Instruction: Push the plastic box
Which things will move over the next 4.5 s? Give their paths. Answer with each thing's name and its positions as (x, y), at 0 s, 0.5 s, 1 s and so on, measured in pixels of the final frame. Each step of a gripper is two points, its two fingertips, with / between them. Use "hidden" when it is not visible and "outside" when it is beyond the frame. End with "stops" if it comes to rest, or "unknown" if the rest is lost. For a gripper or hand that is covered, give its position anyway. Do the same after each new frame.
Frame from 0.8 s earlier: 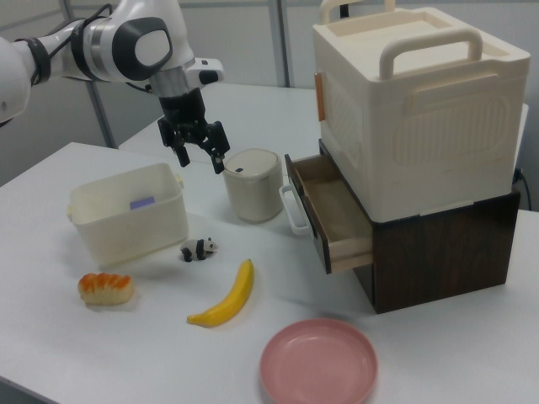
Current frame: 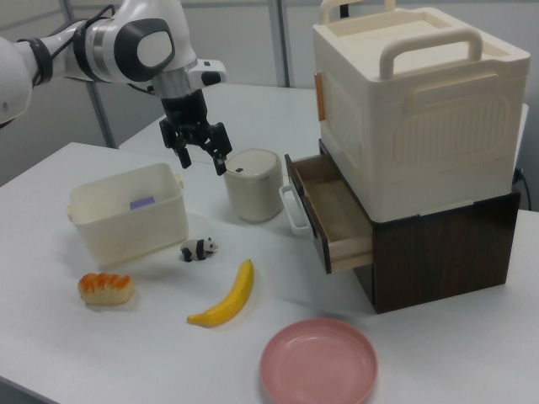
cream plastic box: (130, 214) (130, 214) (130, 214) (130, 214) (130, 214) (130, 212) (132, 204) (133, 202) (134, 199) (135, 197)
gripper: (221, 173)/(189, 167) (220, 175)/(187, 170) (220, 182)/(181, 182) (201, 193)/(159, 199) (160, 209)/(118, 216) (149, 225)/(108, 233) (170, 204)/(134, 216) (178, 186)/(145, 204) (191, 168)/(154, 183) (229, 165)/(192, 165)

